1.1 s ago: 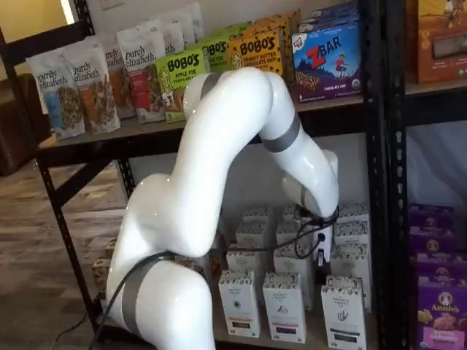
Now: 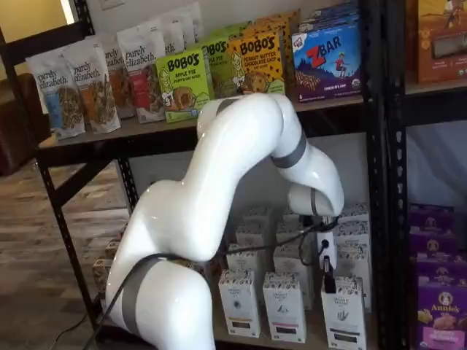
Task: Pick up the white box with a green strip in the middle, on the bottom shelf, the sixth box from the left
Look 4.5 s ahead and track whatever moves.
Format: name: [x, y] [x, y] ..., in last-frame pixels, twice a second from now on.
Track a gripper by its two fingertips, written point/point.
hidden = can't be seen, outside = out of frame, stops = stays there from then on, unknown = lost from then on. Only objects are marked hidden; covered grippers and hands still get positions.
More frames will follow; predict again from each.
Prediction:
white box with green strip: [344, 312] [344, 312] [344, 312] [344, 312] [344, 312] [344, 313] [343, 314] [335, 316] [321, 315] [312, 314]
gripper: [331, 289]/[332, 267] [336, 296]/[337, 274] [336, 303]/[337, 281] [336, 306]/[336, 284] [337, 304]/[338, 286] [338, 305]/[339, 288] [337, 304]/[338, 291] [329, 304]/[330, 291] [317, 304]/[318, 290] [300, 297]/[302, 281]

